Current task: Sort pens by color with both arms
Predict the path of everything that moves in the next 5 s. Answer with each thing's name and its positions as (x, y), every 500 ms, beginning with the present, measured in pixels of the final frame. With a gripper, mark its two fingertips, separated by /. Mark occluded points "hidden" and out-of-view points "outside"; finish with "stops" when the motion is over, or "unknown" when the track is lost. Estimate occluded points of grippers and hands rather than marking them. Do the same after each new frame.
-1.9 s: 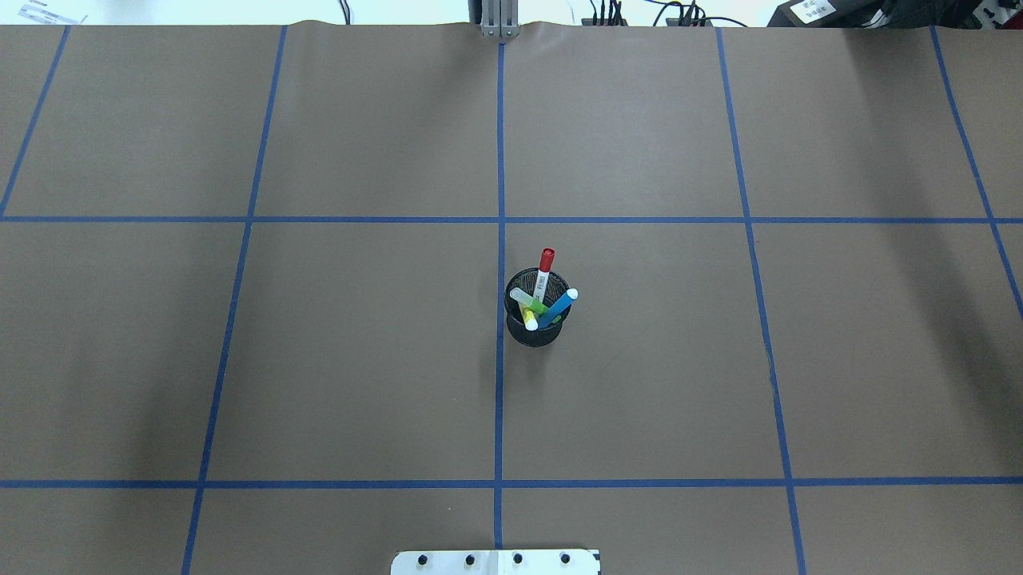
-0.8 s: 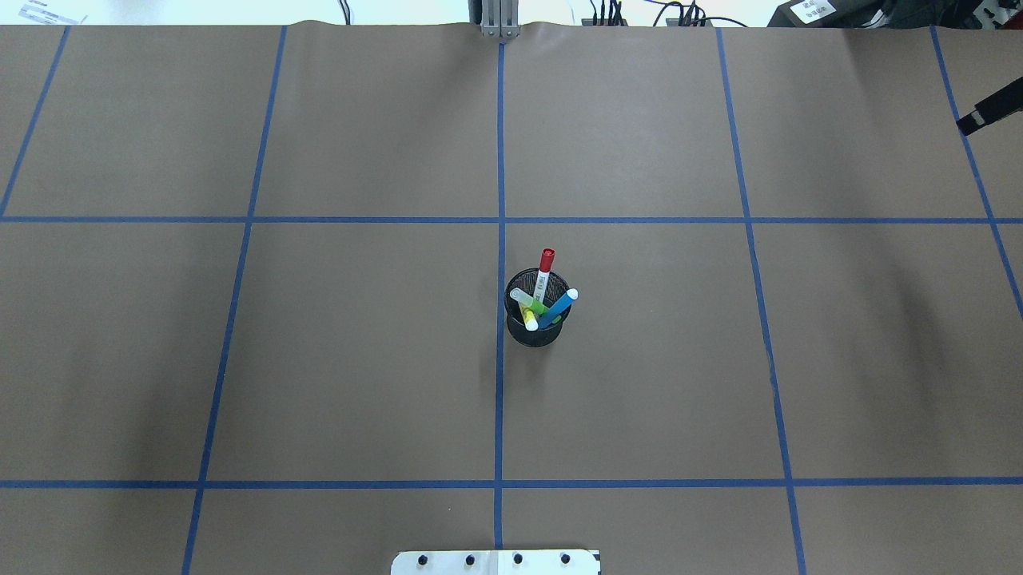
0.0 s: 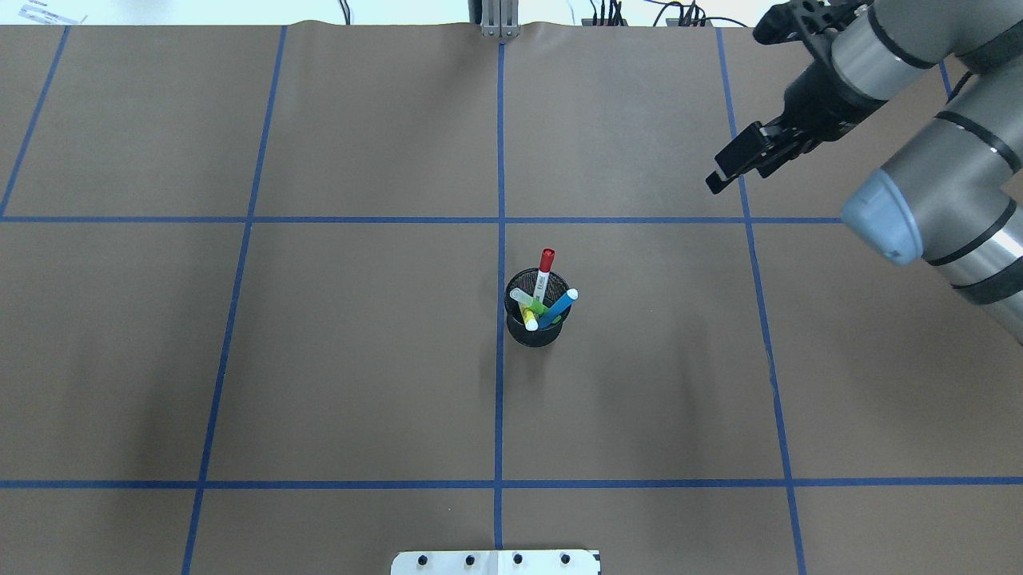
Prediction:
robot's right gripper: (708, 190)/(753, 175) (609, 242)/(662, 235) (579, 265)/(636, 266) (555, 275)/(610, 283) (546, 275)/(600, 290) (539, 292)/(586, 306) (540, 286)/(579, 298) (545, 260)/(583, 273) (543, 262)/(584, 277) (537, 278)/(580, 293) (532, 286)/(574, 300)

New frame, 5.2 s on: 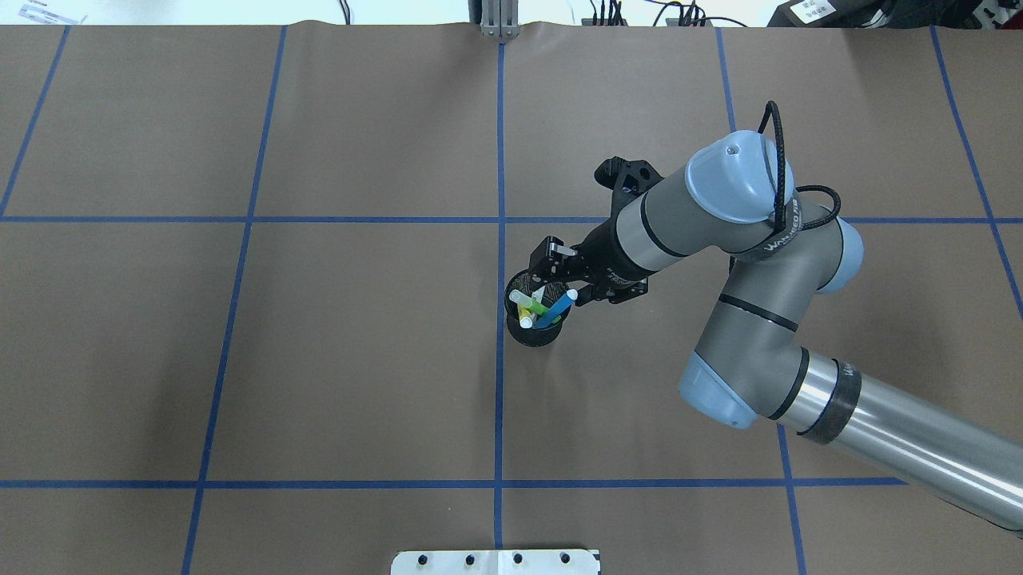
blue highlighter: (551, 311) (551, 311) (551, 311) (551, 312) (550, 312) (549, 313) (547, 313) (549, 309) (563, 290) (585, 257) (595, 231)
robot's left gripper: outside outside outside outside outside outside outside outside outside outside (81, 48)/(131, 27)
robot's right gripper: (533, 284)/(575, 298) (537, 277)/(577, 290) (543, 288)/(580, 300) (544, 293)/(578, 303) (546, 294)/(572, 302) (550, 293)/(569, 299) (554, 293)/(565, 296) (556, 292)/(567, 295) (578, 260)/(589, 264) (601, 227)/(612, 233) (618, 201)/(630, 206)

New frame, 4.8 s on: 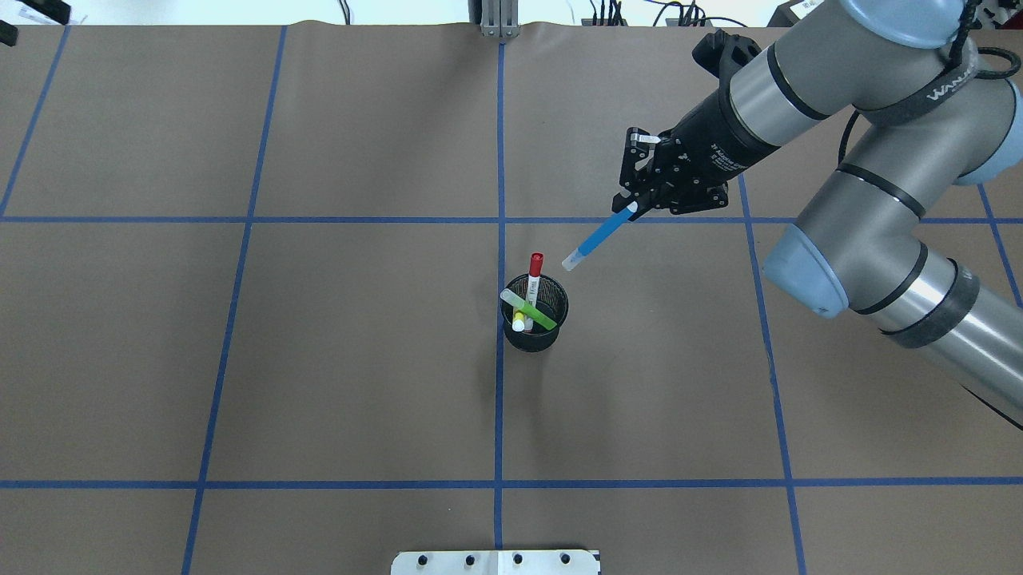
blue highlighter: (599, 236) (588, 223) (596, 243) (597, 254) (596, 262) (589, 260) (577, 251) stops
robot's left gripper: (18, 39)/(67, 20) (140, 50)/(192, 31) (251, 52)/(309, 41) (327, 64)/(386, 56) (344, 66)/(404, 59) (349, 66)/(409, 60) (354, 70)/(414, 63) (396, 103)/(458, 99) (436, 139)/(500, 139) (479, 186)/(543, 193) (504, 203)/(562, 215)
robot's right gripper: (614, 208)/(626, 214) (600, 192)/(612, 196) (600, 214)/(611, 216) (588, 235)/(600, 236) (591, 239)/(603, 241) (588, 234)/(606, 235) (582, 211)/(610, 213) (615, 106)/(681, 109) (651, 47)/(720, 49) stops

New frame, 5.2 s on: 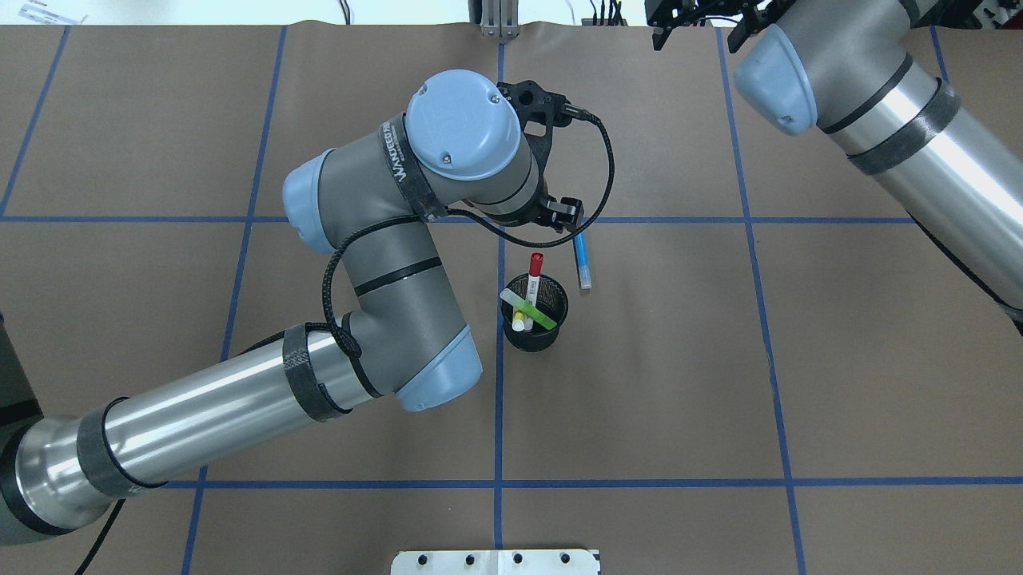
white marker with red cap: (532, 289) (532, 289) (532, 289) (532, 289) (532, 289) (540, 287) (548, 284) (555, 219) (558, 165) (555, 181) (553, 209)
green highlighter: (529, 310) (529, 310) (529, 310) (529, 310) (529, 310) (542, 311) (556, 313) (542, 303) (529, 307) stops
robot's left gripper: (506, 208)/(560, 222) (513, 235)/(562, 250) (515, 246)/(556, 259) (520, 253)/(550, 263) (524, 255)/(547, 262) (535, 256)/(546, 260) (548, 245)/(561, 249) (550, 171)/(563, 174) (555, 116)/(567, 118) (555, 138)/(567, 140) (545, 167)/(556, 169)

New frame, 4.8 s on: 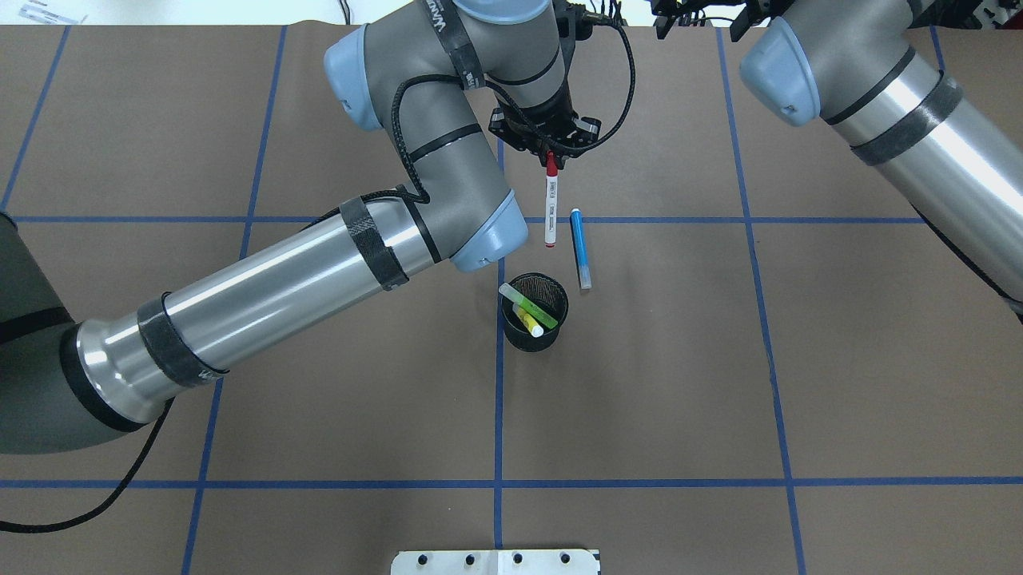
white marker with red cap: (551, 201) (554, 222) (559, 237) (547, 247) (542, 246) (542, 246) (542, 246) hidden hidden (542, 246) (542, 246)
robot's left gripper: (548, 159)/(560, 161) (548, 176)/(559, 177) (556, 201)/(568, 202) (536, 181)/(584, 187) (433, 117)/(486, 122) (325, 118)/(370, 126) (268, 119)/(310, 130) (238, 118)/(277, 133) (224, 127)/(264, 143) stops
robot's right gripper: (661, 34)/(729, 36) (660, 33)/(728, 36) (660, 34)/(728, 36) (654, 35)/(722, 40) (593, 54)/(660, 70) (538, 99)/(605, 120) (503, 168)/(564, 190) (491, 229)/(549, 245) (485, 258)/(539, 267) (492, 275)/(541, 282) (498, 292)/(538, 297)

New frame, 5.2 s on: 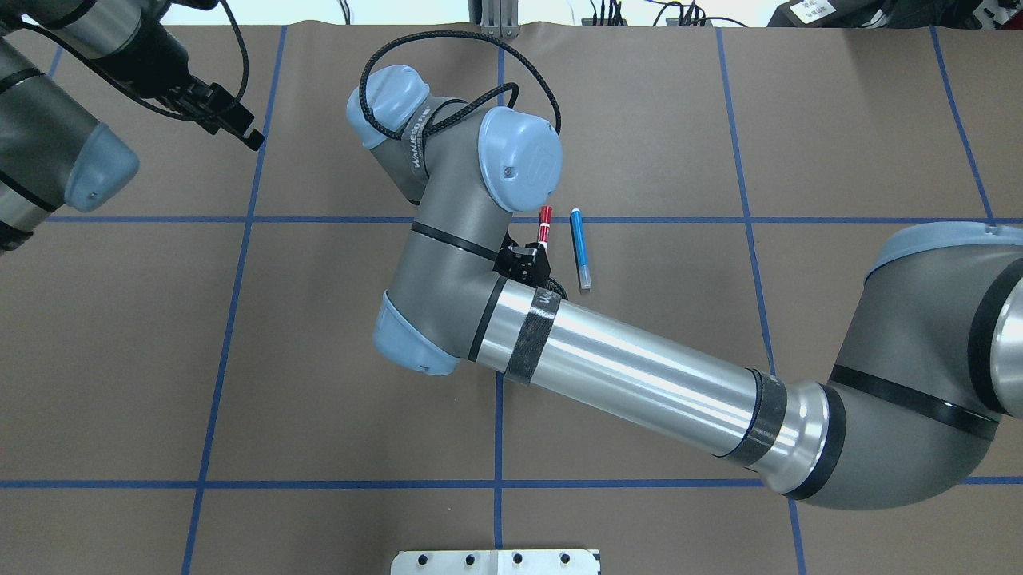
robot's right gripper: (499, 296)/(536, 300) (507, 298)/(530, 300) (510, 296)/(530, 297) (511, 288)/(536, 290) (517, 282)/(539, 283) (528, 273)/(545, 274) (534, 272)/(548, 272) (534, 271)/(545, 271) (538, 244)/(551, 244) (524, 176)/(537, 177) (512, 158)/(523, 161)

